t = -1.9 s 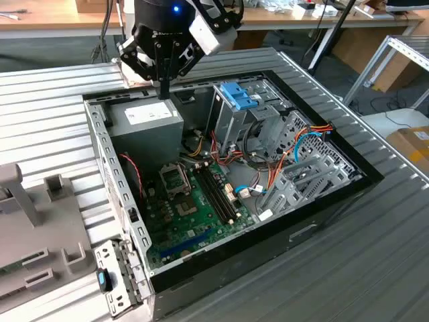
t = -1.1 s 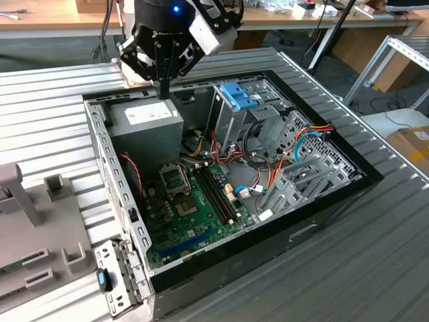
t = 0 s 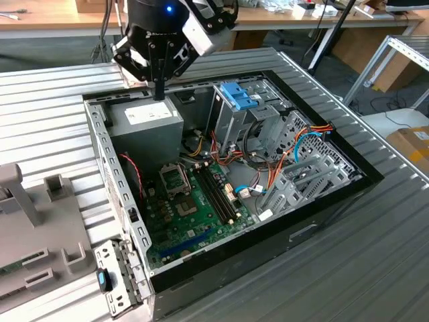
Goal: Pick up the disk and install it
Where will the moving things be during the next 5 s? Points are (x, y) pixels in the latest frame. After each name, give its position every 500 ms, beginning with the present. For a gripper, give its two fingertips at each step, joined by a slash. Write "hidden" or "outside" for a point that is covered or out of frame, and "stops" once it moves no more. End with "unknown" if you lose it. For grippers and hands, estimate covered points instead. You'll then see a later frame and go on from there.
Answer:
gripper: (157, 99)/(157, 99) (153, 100)/(152, 100) (146, 101)/(145, 101) (139, 102)/(138, 102) (129, 104)/(128, 104) (117, 106)/(116, 106) (97, 110)/(97, 110) (81, 113)/(81, 113) (54, 118)/(53, 118) (40, 120)/(40, 120) (35, 121)/(35, 121)

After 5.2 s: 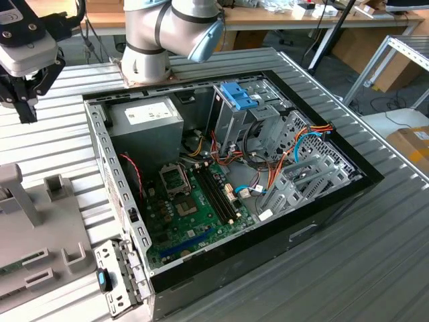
gripper: (30, 122)/(30, 122) (20, 124)/(20, 124) outside outside outside outside outside outside outside stops

